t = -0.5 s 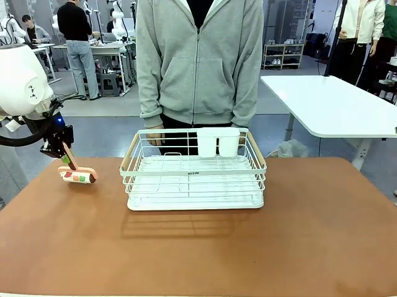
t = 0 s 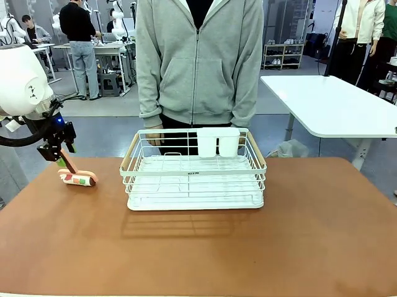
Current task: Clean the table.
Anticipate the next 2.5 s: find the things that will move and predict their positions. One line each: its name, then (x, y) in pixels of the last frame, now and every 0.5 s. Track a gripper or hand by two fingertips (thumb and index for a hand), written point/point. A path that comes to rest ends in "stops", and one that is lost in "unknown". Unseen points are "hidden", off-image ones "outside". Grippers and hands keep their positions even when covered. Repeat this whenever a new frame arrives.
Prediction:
pink lint roller: (76, 173) (73, 184) (72, 188) stops
hand on the left: (164, 142)/(159, 146) (163, 142)/(158, 146) (160, 142)/(156, 147) (153, 139)/(149, 145) stops
hand on the right: (233, 142)/(239, 148) (232, 142)/(238, 148) (228, 141)/(233, 147) (220, 137)/(225, 145) stops
robot's left gripper: (73, 153)/(62, 166) (64, 156)/(45, 170) (55, 149)/(35, 159) stops

